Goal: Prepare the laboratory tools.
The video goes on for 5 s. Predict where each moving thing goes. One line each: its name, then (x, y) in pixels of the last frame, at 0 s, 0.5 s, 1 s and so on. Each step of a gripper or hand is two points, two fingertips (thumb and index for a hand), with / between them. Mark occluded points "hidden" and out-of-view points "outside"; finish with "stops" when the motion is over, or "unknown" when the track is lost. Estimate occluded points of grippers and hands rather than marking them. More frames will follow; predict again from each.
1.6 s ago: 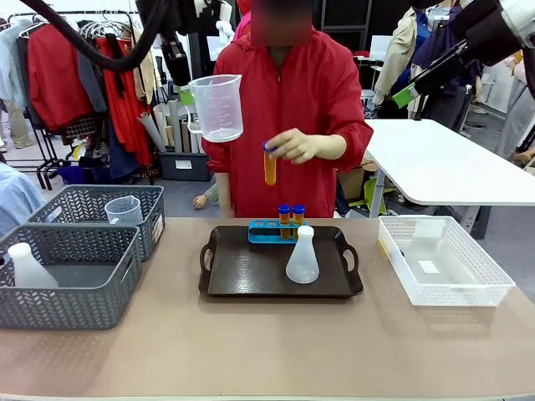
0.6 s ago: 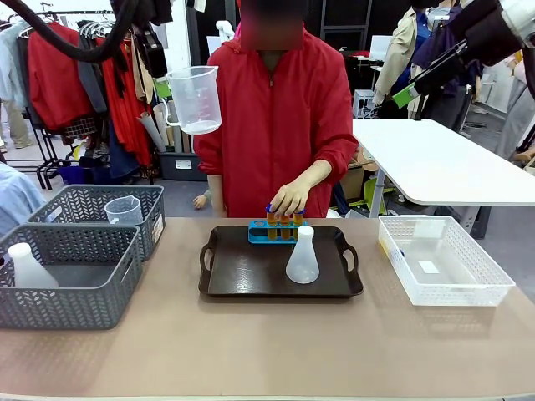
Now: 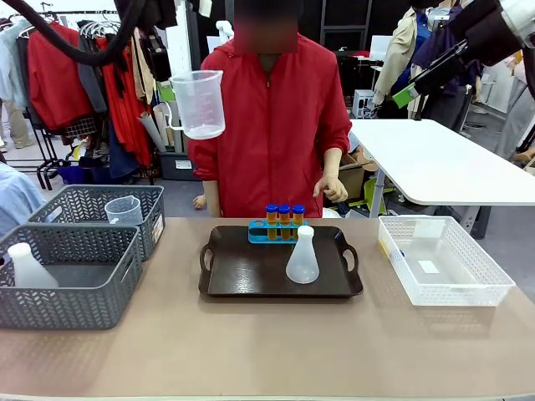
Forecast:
clear plastic measuring jug: (198, 104) (216, 142) (234, 179) (241, 194) (245, 206) (248, 225) (248, 235) (248, 246) (248, 253) stops
blue-capped tube of orange liquid: (392, 249) (393, 249) (393, 249) (396, 248) (402, 220) (359, 146) (333, 104) (307, 61) (291, 36) hidden hidden
hand on the right: (314, 195)/(327, 193) (347, 215)/(360, 217) (380, 234)/(392, 242) (396, 244)/(405, 251) (400, 214)/(412, 219) (362, 141)/(371, 135) (338, 93)/(341, 87) (314, 45)/(310, 40) (300, 17)/(292, 11) outside outside
robot's left gripper: (168, 99)/(167, 97) (203, 134)/(203, 132) (217, 174)/(217, 171) (214, 188)/(214, 185) (219, 197)/(218, 194) (225, 221)/(224, 218) (226, 239)/(225, 236) (228, 249)/(227, 246) (227, 251)/(227, 247) (227, 253)/(225, 241) (223, 250)/(220, 231)

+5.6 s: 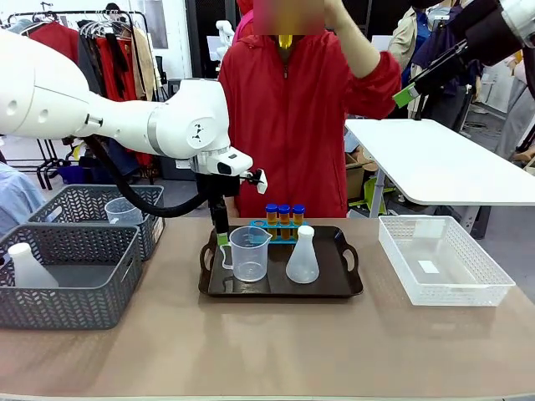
blue-capped tube of orange liquid: (286, 24) (264, 113) (261, 169) (259, 216) (258, 222) stops
hand on the right: (294, 4)/(286, 1) (270, 97)/(265, 92) (265, 154)/(258, 152) (263, 200)/(254, 200) (275, 201)/(269, 202) (312, 192)/(324, 194) outside outside outside outside outside
robot's left gripper: (224, 244)/(220, 225) (224, 245)/(220, 227) (209, 220)/(204, 203) (190, 180)/(181, 166) (172, 139)/(163, 126) (162, 113)/(153, 102) (160, 98)/(152, 87) (157, 92)/(150, 81) stops

